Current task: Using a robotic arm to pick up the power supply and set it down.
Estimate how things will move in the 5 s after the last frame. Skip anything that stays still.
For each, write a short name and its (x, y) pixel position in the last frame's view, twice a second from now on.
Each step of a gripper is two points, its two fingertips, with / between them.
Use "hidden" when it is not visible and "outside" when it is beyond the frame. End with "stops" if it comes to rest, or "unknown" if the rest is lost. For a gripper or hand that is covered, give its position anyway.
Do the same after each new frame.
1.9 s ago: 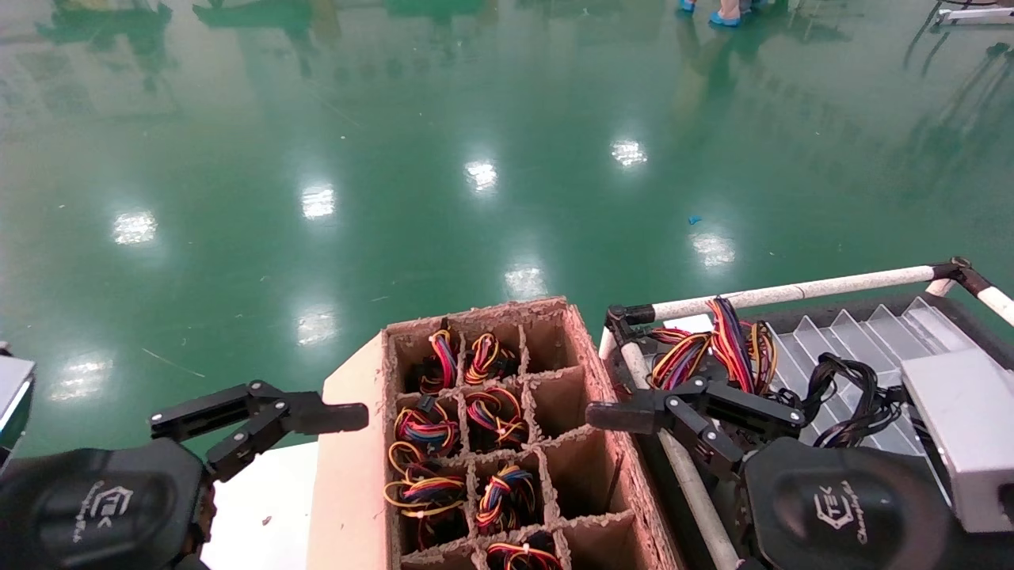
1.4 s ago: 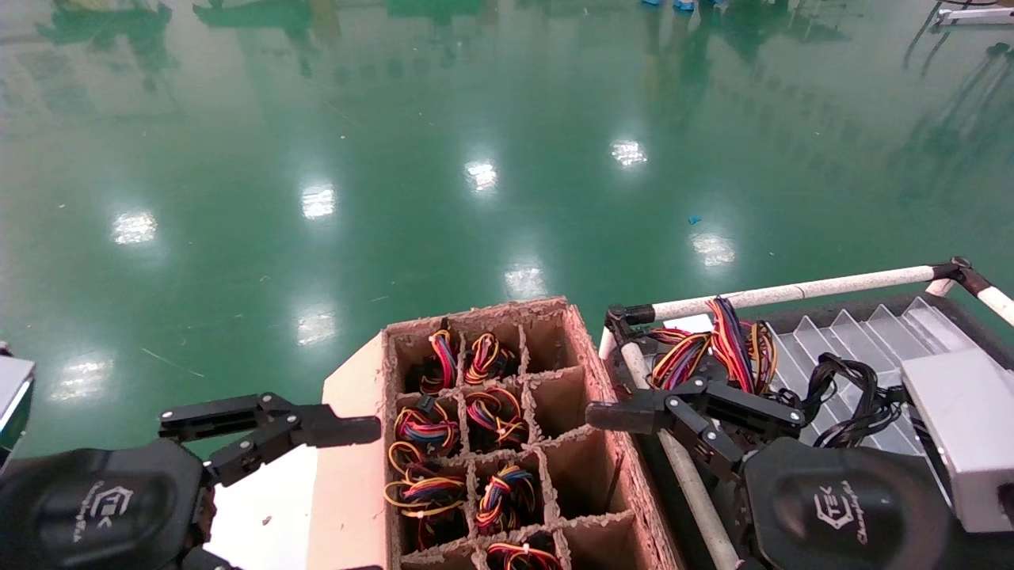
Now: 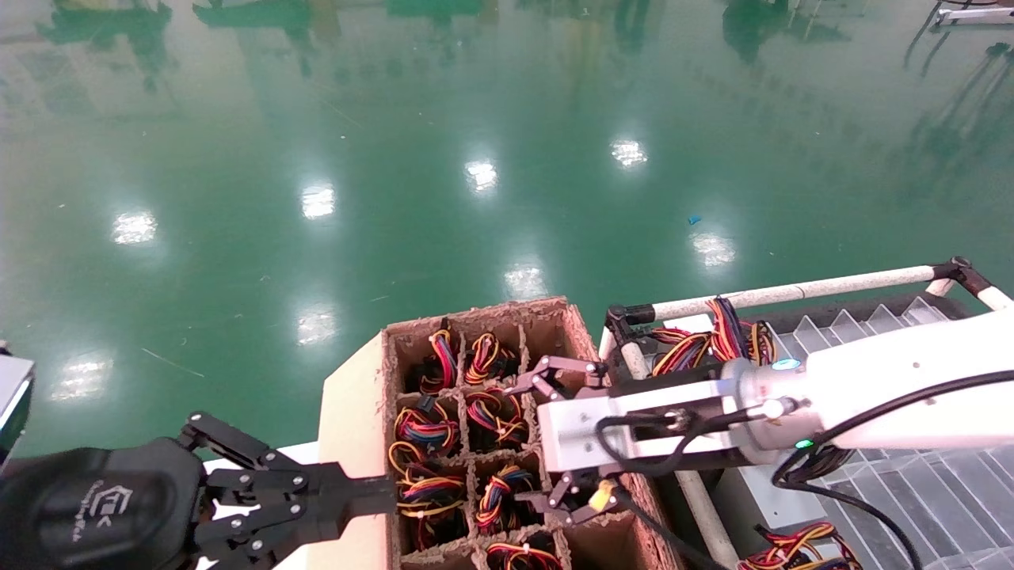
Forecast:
grey power supply with coloured cables: (509, 500) (509, 500) (508, 501) (507, 496) (510, 429) (580, 261) (691, 172) (760, 182) (779, 222) (756, 257) (746, 274)
robot's left gripper: (394, 495)/(394, 486) (394, 498)/(394, 484) (391, 522)/(391, 463) (376, 567)/(377, 432) outside/(365, 416) stops
robot's right gripper: (533, 506)/(520, 425) (522, 506)/(508, 444) (518, 501)/(512, 473) (515, 480)/(514, 472) (522, 355)/(522, 351) (610, 150)/(612, 145) (737, 66)/(739, 60) (808, 76)/(810, 71) (822, 131)/(824, 127) (786, 175)/(787, 171) (766, 196)/(767, 192)

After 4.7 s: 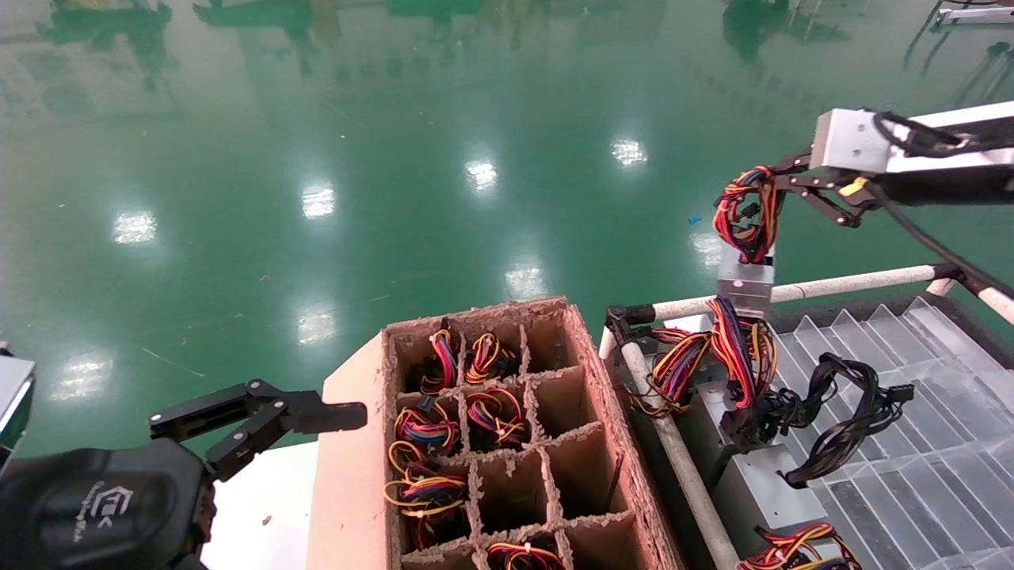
grey power supply with coloured cables: (745, 266) (747, 280) (748, 287) (741, 290) (739, 292) (734, 305) (739, 302) (754, 280) (753, 274) (737, 282) (747, 298)
robot's right gripper: (772, 182)/(773, 178) (770, 205)/(771, 202) (780, 218)/(781, 215) (764, 214)/(765, 211) (759, 221)/(760, 218) (768, 240)/(769, 236) (772, 246)/(774, 243) (797, 206)/(800, 204) (796, 199)/(799, 197) (781, 215)/(784, 213) (806, 251)/(809, 249)

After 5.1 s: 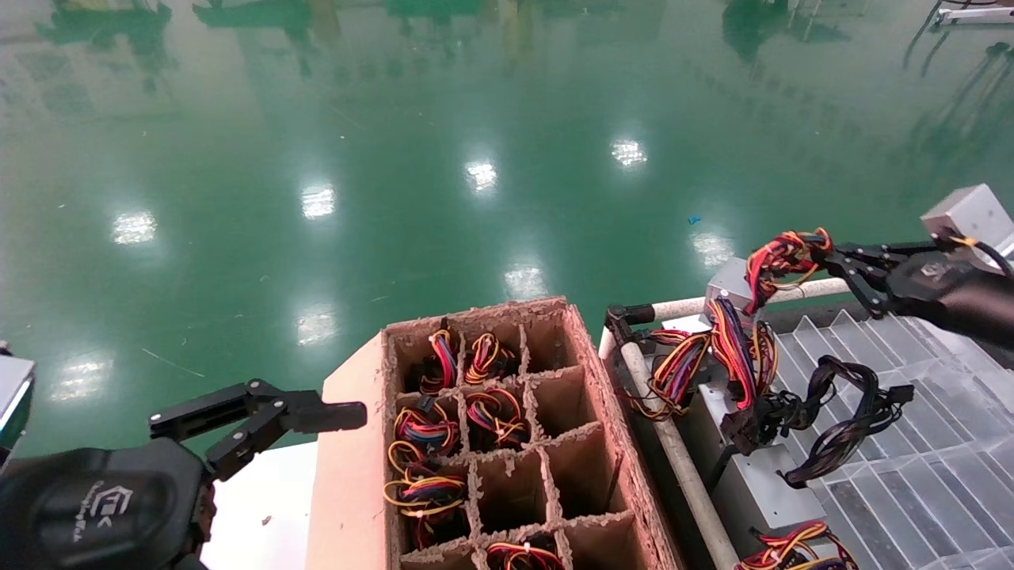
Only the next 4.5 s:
grey power supply with coloured cables: (751, 301) (771, 314) (791, 325) (803, 321) (788, 311) (765, 312) (752, 317) (749, 322) (742, 327) (736, 333)
robot's right gripper: (812, 259)/(815, 257) (840, 293)/(843, 290) (879, 301)/(881, 299) (892, 284)/(895, 282) (856, 263)/(858, 261) (810, 259)/(813, 256) (789, 265)/(792, 262) (787, 267)/(796, 259) (779, 266)/(806, 241) (777, 237)/(823, 196)

